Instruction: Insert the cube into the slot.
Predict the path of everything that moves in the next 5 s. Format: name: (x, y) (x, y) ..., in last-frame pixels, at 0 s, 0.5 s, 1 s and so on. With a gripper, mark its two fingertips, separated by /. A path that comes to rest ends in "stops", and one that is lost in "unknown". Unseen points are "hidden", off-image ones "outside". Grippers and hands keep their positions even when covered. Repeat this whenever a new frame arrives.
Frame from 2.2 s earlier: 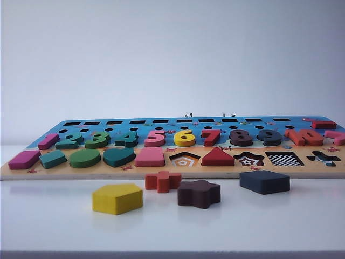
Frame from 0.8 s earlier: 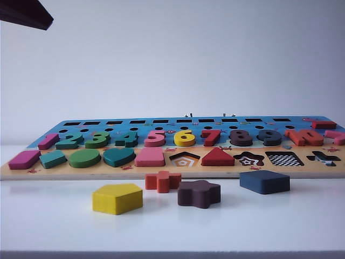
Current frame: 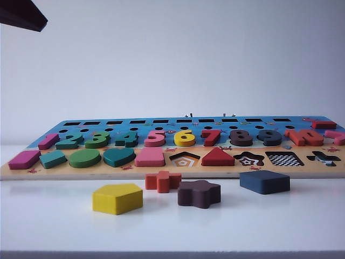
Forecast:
robot's left gripper: (45, 27)/(45, 27) (33, 34)/(33, 34) (31, 43)/(31, 43) (30, 46)/(30, 46) stops
robot's right gripper: outside outside outside outside (289, 22)/(321, 44) (242, 101)/(286, 111) (225, 142)/(286, 149) (226, 175)/(285, 174) (229, 176)/(282, 174) (231, 176)/(282, 174) (234, 194)/(285, 189)

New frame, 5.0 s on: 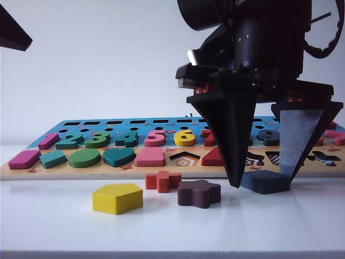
dark blue square block: (265, 182) (265, 182) (259, 171) (270, 130) (295, 122) (290, 142) (285, 152) (288, 152) (285, 152) (282, 152) (282, 152)
robot's right gripper: (234, 194)/(285, 189) (250, 195)/(282, 191) (251, 193)/(277, 190) (257, 106)/(283, 108) (283, 130)/(310, 129) (270, 158)/(297, 157) (277, 161)/(303, 161) (276, 161)/(302, 160) (269, 160)/(295, 161) stops

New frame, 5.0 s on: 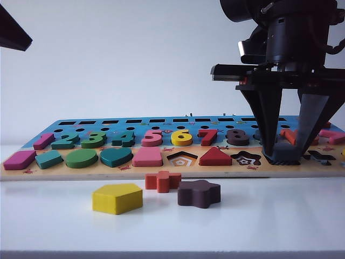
robot's left gripper: (29, 46)/(29, 46) (29, 46)/(29, 46) (29, 46)/(29, 46) (29, 46)/(29, 46) (29, 46)/(29, 46) (30, 46)/(30, 46) (37, 22)/(37, 22) outside outside outside outside
robot's right gripper: (268, 161)/(295, 161) (262, 160)/(295, 161) (254, 149)/(297, 151) outside outside outside outside outside outside outside outside

